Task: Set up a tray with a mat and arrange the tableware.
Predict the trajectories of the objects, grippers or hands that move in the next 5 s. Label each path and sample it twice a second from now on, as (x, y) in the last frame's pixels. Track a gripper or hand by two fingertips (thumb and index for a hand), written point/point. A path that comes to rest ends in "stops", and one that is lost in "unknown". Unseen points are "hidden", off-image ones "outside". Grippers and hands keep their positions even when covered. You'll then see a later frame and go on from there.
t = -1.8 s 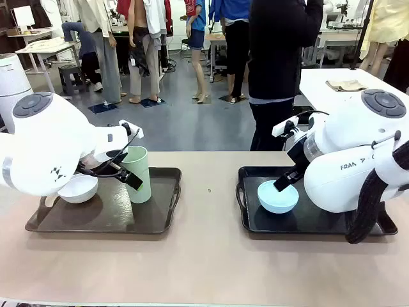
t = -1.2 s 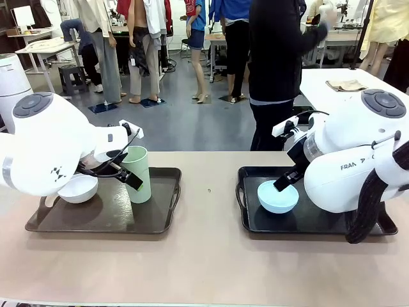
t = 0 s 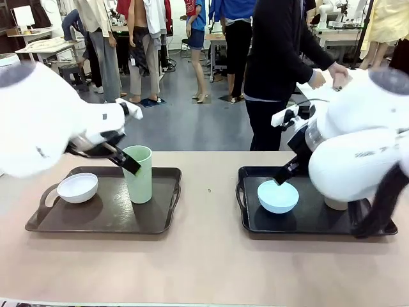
beige cloth mat: (336, 81) (332, 53) (319, 46) (302, 46) (301, 56) (299, 68) (298, 78) (315, 84) (332, 88) (322, 87) (305, 88)
hand on the left: (325, 78)/(326, 83) (331, 55)/(331, 66) (315, 43)/(316, 50) (294, 39)/(292, 49) (294, 50)/(288, 59) (293, 61)/(285, 70) (291, 71)/(282, 81) (305, 76)/(296, 87) (320, 80)/(309, 90) (307, 77)/(298, 89) (287, 70)/(282, 82)
hand on the right: (336, 75)/(344, 79) (327, 46)/(334, 52) outside (305, 33)/(305, 44) (311, 44)/(311, 56) (312, 54)/(310, 67) (311, 61)/(309, 75) (329, 67)/(327, 83) (348, 72)/(344, 88) (337, 70)/(335, 88) (321, 75)/(320, 91)
robot's left gripper: (136, 173)/(115, 158) (114, 173)/(90, 158) (114, 173)/(90, 158) (106, 180)/(82, 165) (111, 166)/(93, 163) (99, 157)/(88, 162) (70, 114)/(85, 146) (77, 118)/(91, 151) (73, 116)/(87, 150) stops
robot's right gripper: (301, 168)/(278, 183) (320, 168)/(293, 182) (320, 168)/(293, 182) (332, 176)/(303, 189) (338, 178)/(318, 177) (353, 178)/(342, 170) (358, 172)/(389, 145) (354, 175)/(385, 144) (358, 173)/(390, 142) stops

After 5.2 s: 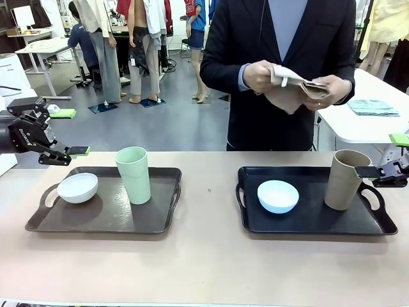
tall brown cup: (346, 180) (346, 180) (346, 180) (346, 180) (346, 180) (346, 180) (346, 180) (346, 180) (344, 181) (341, 184) (338, 184)
beige cloth mat: (293, 90) (295, 90) (298, 99) (302, 102) (307, 98) (294, 99) (277, 98) (279, 80) (291, 96) (292, 96) (293, 92)
hand on the left: (275, 66)/(272, 75) (290, 61)/(292, 68) (305, 61)/(305, 70) (307, 67)/(313, 74) (291, 65)/(294, 74) (263, 49)/(263, 55) (252, 34)/(247, 43) (288, 16)/(291, 21) (298, 28)/(301, 36) (299, 35)/(303, 41) (298, 40)/(303, 46)
hand on the right: (313, 81)/(311, 95) (307, 61)/(312, 76) (316, 66)/(315, 76) (311, 66)/(318, 77) (328, 69)/(333, 77) (339, 92)/(333, 106) (324, 121)/(313, 132) (306, 104)/(304, 122) (303, 35)/(296, 41) (305, 38)/(303, 46) (302, 42)/(304, 51)
robot's left gripper: (74, 117)/(88, 150) (101, 111)/(95, 133) (142, 123)/(117, 123) (157, 125)/(131, 124) (225, 122)/(191, 122) (232, 121)/(198, 121) (238, 132)/(205, 136) (275, 171)/(242, 176) (280, 177)/(247, 178) (280, 178)/(248, 180) (290, 186)/(258, 190)
robot's right gripper: (358, 173)/(390, 142) (403, 166)/outside outside outside (391, 147)/(401, 163) (388, 148)/(404, 165) (377, 146)/(396, 166) (369, 154)/(388, 173) (349, 160)/(370, 178) (342, 162)/(364, 181) (327, 174)/(347, 191)

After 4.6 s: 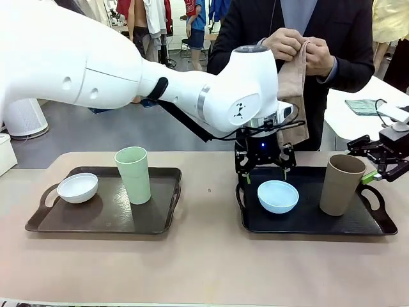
light blue bowl: (278, 196) (278, 196) (278, 196) (278, 196) (278, 196) (280, 194) (281, 189) (289, 171) (302, 145) (306, 137) (306, 139)
tall brown cup: (341, 185) (337, 183) (333, 182) (330, 182) (327, 182) (326, 182) (331, 179) (352, 157) (381, 124) (393, 112) (393, 113)
beige cloth mat: (292, 96) (293, 92) (294, 87) (292, 89) (282, 85) (280, 88) (284, 88) (295, 110) (311, 148) (318, 177) (318, 197)
hand on the left: (300, 36)/(303, 42) (297, 41)/(303, 47) (295, 45)/(302, 53) (284, 48)/(293, 55) (268, 42)/(274, 47) (240, 35)/(244, 41) (229, 30)/(232, 37) (233, 65)/(236, 74) (241, 125)/(243, 138) (248, 176)/(250, 190) (252, 201)/(251, 218)
hand on the right: (305, 39)/(305, 47) (301, 43)/(304, 51) (297, 47)/(303, 55) (303, 53)/(306, 60) (317, 57)/(315, 63) (342, 52)/(337, 58) (357, 40)/(351, 46) (370, 69)/(364, 76) (388, 126)/(380, 137) (399, 177)/(397, 192) (401, 210)/(406, 224)
robot's left gripper: (282, 178)/(249, 181) (290, 188)/(258, 191) (285, 193)/(254, 194) (271, 195)/(250, 195) (268, 192)/(254, 192) (263, 194)/(258, 194) (262, 193)/(260, 193) (268, 167)/(267, 167) (283, 133)/(282, 134) (281, 142)/(279, 142) (282, 141)/(280, 141)
robot's right gripper: (340, 163)/(362, 181) (325, 176)/(344, 192) (319, 179)/(338, 195) (315, 181)/(334, 197) (313, 182)/(329, 197) (316, 190)/(319, 193) (313, 182)/(330, 197) (348, 148)/(367, 166) (379, 111)/(402, 132) stops

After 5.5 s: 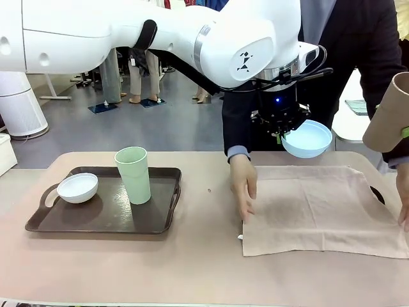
light blue bowl: (306, 139) (306, 139) (306, 139) (306, 139) (303, 143) (293, 157) (285, 172) (280, 183) (277, 186) stops
tall brown cup: (393, 113) (393, 113) (393, 113) (393, 113) (387, 120) (375, 141) (367, 162) (361, 169) (359, 174) stops
teal cloth mat: (372, 107) hidden hidden (372, 107) (372, 107) (372, 107) (372, 107) (372, 107) (372, 107) (371, 107) (371, 90)
hand on the left: (254, 198)/(246, 223) (250, 148)/(247, 165) (253, 115)/(255, 124) (259, 113)/(264, 125) (274, 113)/(277, 125) (305, 110)/(307, 118) (330, 98)/(335, 106) (356, 100)/(359, 107) (378, 107)/(378, 117) (383, 107)/(383, 116) (383, 88)/(384, 96)
hand on the right: (399, 223)/(406, 231) (361, 155)/(363, 161) (331, 110)/(329, 114) (323, 115)/(323, 122) (316, 126)/(320, 136) (312, 126)/(315, 133) (307, 107)/(307, 113) outside (321, 93)/(324, 100) outside outside
robot's left gripper: (282, 141)/(280, 141) (282, 141)/(280, 141) (282, 141)/(280, 141) (282, 141)/(280, 141) (282, 142)/(280, 142) (269, 162)/(267, 162) (265, 176)/(264, 176) (261, 184)/(260, 184) (262, 187)/(253, 187) (269, 186)/(247, 187) (272, 185)/(247, 185)
robot's right gripper: (379, 113)/(402, 134) (379, 113)/(402, 134) (378, 113)/(402, 134) (378, 113)/(402, 134) (378, 114)/(401, 135) (351, 151)/(375, 169) (349, 162)/(372, 179) (344, 171)/(365, 187) (342, 172)/(364, 189) (345, 170)/(369, 189) (355, 164)/(380, 183)

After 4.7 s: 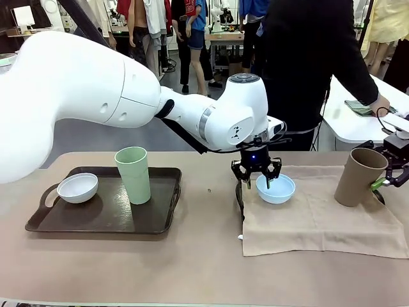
teal cloth mat: (370, 107) (371, 79) (366, 63) (348, 64) (312, 52) (271, 44) (211, 48) (178, 60) (159, 69) (136, 78) (125, 84)
hand on the left: (383, 107)/(383, 115) (382, 76)/(384, 83) (375, 59)/(379, 66) (352, 61)/(357, 68) (307, 47)/(308, 58) (260, 38)/(257, 51) (207, 45)/(205, 54) (175, 51)/(170, 59) (157, 57)/(150, 65) (126, 65)/(126, 78) (110, 72)/(114, 85)
hand on the right: outside outside outside (345, 52)/(352, 56) (320, 39)/(318, 52) (286, 29)/(278, 49) (220, 35)/(216, 49) (182, 46)/(179, 58) (165, 61)/(165, 74) (144, 69)/(147, 81) (132, 72)/(137, 83)
robot's left gripper: (267, 187)/(250, 187) (275, 185)/(247, 185) (277, 184)/(247, 184) (274, 178)/(244, 178) (223, 139)/(185, 134) (208, 138)/(170, 131) (161, 131)/(121, 123) (118, 131)/(74, 122) (125, 135)/(83, 125) (125, 118)/(83, 111) (51, 70)/(32, 90)
robot's right gripper: (347, 169)/(372, 188) (361, 163)/(385, 182) (366, 159)/(388, 176) (389, 145)/(405, 161) outside outside outside outside outside outside (406, 116)/(404, 93)

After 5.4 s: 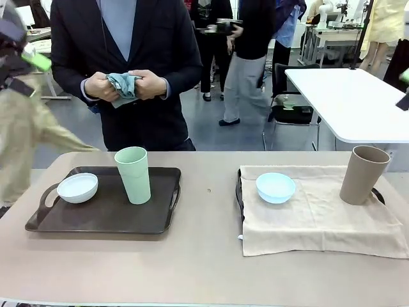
teal cloth mat: (124, 88) (120, 89) (114, 89) (120, 86) (114, 82) (117, 87) (116, 91) (114, 95) (103, 86) (91, 83) (91, 79)
hand on the left: (107, 76)/(114, 86) (101, 77)/(108, 90) (93, 77)/(102, 94) (93, 61)/(101, 76) (103, 51)/(106, 59) (111, 52)/(113, 63) (114, 54)/(115, 65) (111, 56)/(111, 67) (90, 50)/(84, 55) (53, 30)/(48, 34) (35, 15)/(36, 22)
hand on the right: (129, 73)/(135, 82) (128, 73)/(134, 83) (127, 73)/(133, 84) (146, 84)/(148, 91) (124, 52)/(121, 61) (117, 52)/(120, 63) (116, 56)/(120, 68) (116, 61)/(117, 70) (124, 63)/(121, 71) (136, 81)/(132, 90) (146, 107)/(142, 116)
robot's left gripper: (46, 69)/(33, 94) (5, 49)/(28, 90) (7, 61)/(29, 101) (5, 58)/(28, 99) (5, 58)/(28, 99) (8, 61)/(28, 100) outside outside outside (10, 154)/outside (21, 167)/(0, 166)
robot's right gripper: (402, 109)/(408, 81) (405, 101)/outside (408, 95)/outside (408, 96)/outside (408, 96)/outside (397, 98)/outside (301, 68)/(298, 49) (239, 105)/(232, 117) (245, 100)/(238, 112) (182, 135)/(183, 151) (167, 143)/(168, 159)

